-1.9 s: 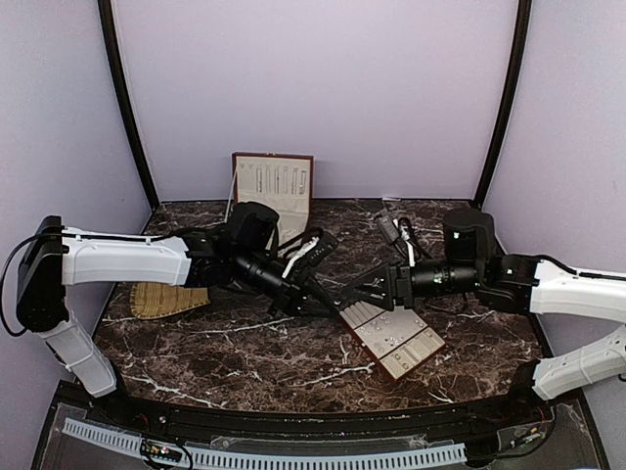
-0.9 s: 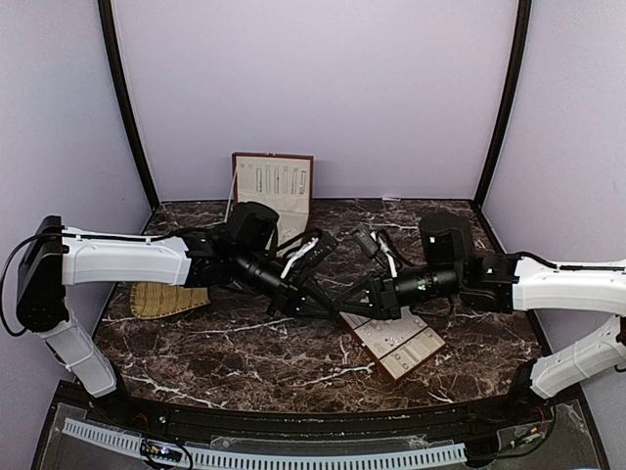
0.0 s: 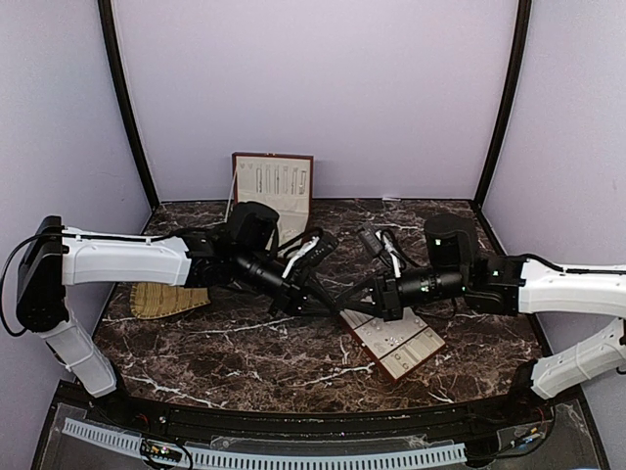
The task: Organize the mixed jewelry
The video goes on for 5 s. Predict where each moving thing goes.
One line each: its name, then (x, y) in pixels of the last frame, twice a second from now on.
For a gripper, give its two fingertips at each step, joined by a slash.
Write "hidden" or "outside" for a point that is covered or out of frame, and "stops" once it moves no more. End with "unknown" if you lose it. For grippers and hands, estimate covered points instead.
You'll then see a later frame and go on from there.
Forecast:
robot's left gripper: (337, 313)/(337, 314) (330, 308)/(329, 321) (293, 257)/(304, 268) (287, 261)/(300, 271) (288, 260)/(301, 270) (289, 262)/(302, 272) (289, 262)/(302, 272) (289, 262)/(302, 272) (289, 260)/(303, 270) stops
robot's right gripper: (338, 301)/(339, 300) (361, 293)/(362, 293) (399, 314)/(400, 314) (399, 325)/(400, 325) (398, 327)/(398, 327) (397, 329)/(398, 329) (397, 330)/(398, 330) (400, 328)/(406, 328) (398, 310)/(413, 310) (424, 312)/(446, 315) (420, 332)/(440, 335)

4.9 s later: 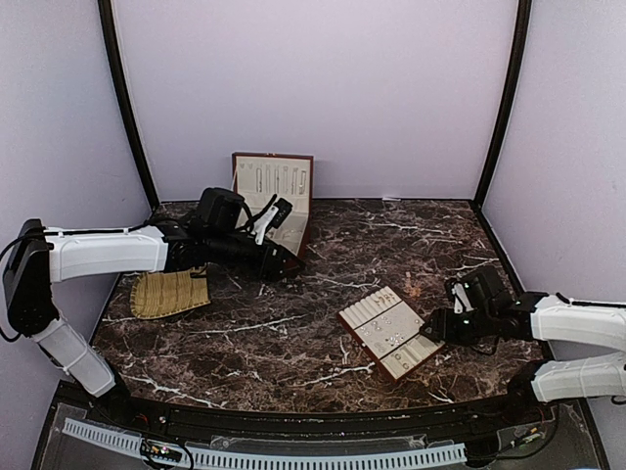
robot's left gripper: (289, 258)/(304, 267) (302, 275)/(317, 290) (320, 359)/(329, 374) (311, 354)/(323, 365) (293, 338)/(307, 346) (292, 335)/(305, 343) (291, 334)/(305, 342) (291, 333)/(305, 341) (286, 293)/(305, 306) (303, 279)/(315, 294) (306, 283)/(316, 309)
robot's right gripper: (421, 330)/(441, 334) (405, 339)/(423, 341) (403, 316)/(422, 317) (353, 335)/(364, 329) (328, 359)/(337, 355) (335, 363)/(345, 359) (334, 365)/(342, 363) (337, 365)/(337, 364) (341, 332)/(342, 332) (325, 297)/(326, 297) (320, 294)/(321, 294)

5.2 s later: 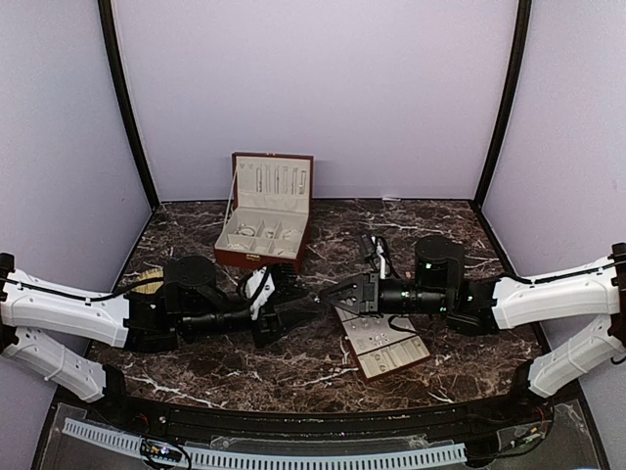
cream jewelry tray with brown rim: (381, 334) (381, 334) (381, 334) (381, 334) (381, 334) (381, 334) (381, 334) (381, 334) (376, 333) (363, 332) (350, 330)
robot's left gripper: (307, 291)/(315, 312) (309, 297)/(313, 307) (312, 302)/(316, 314) (315, 305)/(316, 310) (315, 306)/(316, 308) (319, 312)/(319, 313) (340, 315)/(341, 316) (360, 327)/(361, 328) (355, 327)/(356, 328) (344, 326)/(345, 326) (345, 328)/(346, 328)
robot's right gripper: (321, 296)/(321, 296) (321, 302)/(321, 302) (320, 301)/(320, 301) (318, 303)/(318, 303) (318, 303)/(318, 303) (324, 294)/(331, 299) (377, 280)/(395, 289) (402, 322)/(427, 330) (387, 334)/(411, 338) (363, 344)/(385, 343) (376, 311)/(398, 314)

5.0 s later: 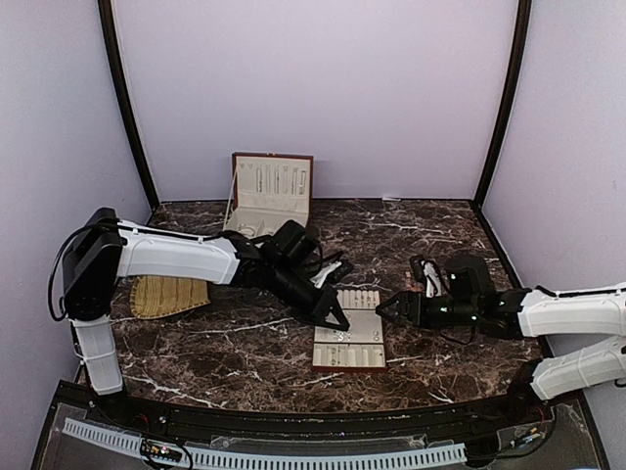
robot's left gripper: (345, 328)/(346, 328) (342, 326)/(343, 326) (350, 326)/(351, 326) (354, 331)/(355, 332) (350, 335)/(351, 335) (344, 323)/(357, 332) (323, 313)/(340, 321) (316, 316)/(332, 324) (312, 316)/(328, 324) (314, 315)/(329, 322) (333, 317)/(347, 321)
robot's right gripper: (377, 310)/(399, 313) (383, 317)/(406, 318) (385, 322)/(408, 322) (386, 325)/(408, 325) (387, 328)/(409, 328) (395, 339)/(413, 337) (391, 383)/(403, 376) (388, 389)/(396, 382) (390, 391)/(395, 387) (395, 383)/(396, 382) (381, 336)/(381, 335)

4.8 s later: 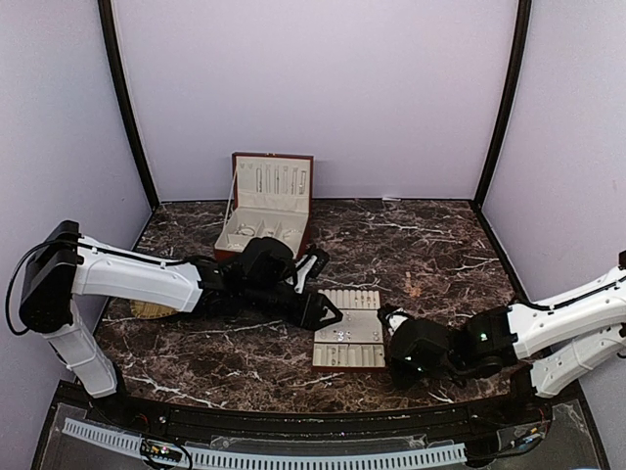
robot's left gripper: (326, 314)/(341, 318) (347, 321)/(359, 323) (349, 326)/(361, 328) (353, 323)/(359, 324) (357, 324)/(357, 324) (353, 330)/(354, 331) (351, 344)/(351, 345) (351, 348)/(351, 348) (351, 348)/(351, 349) (351, 348)/(351, 349) (343, 336)/(350, 354)
robot's right gripper: (387, 358)/(388, 358) (367, 308)/(367, 308) (358, 304)/(358, 304) (355, 308)/(355, 307) (352, 310)/(354, 309) (358, 285)/(375, 280) (353, 317)/(360, 314) (346, 326)/(351, 324) (347, 332)/(351, 330) (349, 331)/(349, 331) (359, 323)/(359, 323)

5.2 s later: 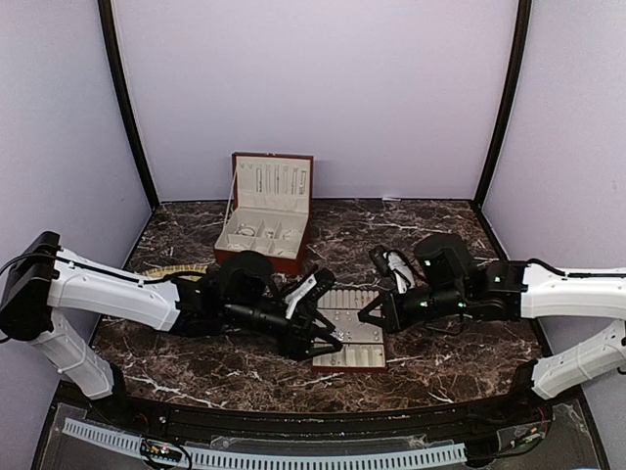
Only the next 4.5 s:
robot's left gripper: (333, 328)/(340, 345) (270, 267)/(284, 272) (257, 258)/(272, 265) stops
robot's right gripper: (361, 316)/(361, 316) (358, 327)/(359, 327) (355, 327)/(355, 327) (354, 330)/(355, 329) (354, 333)/(354, 333) (354, 334)/(355, 334) (356, 331)/(357, 331) (351, 342)/(355, 340) (351, 353)/(355, 351) (350, 352)/(355, 349)

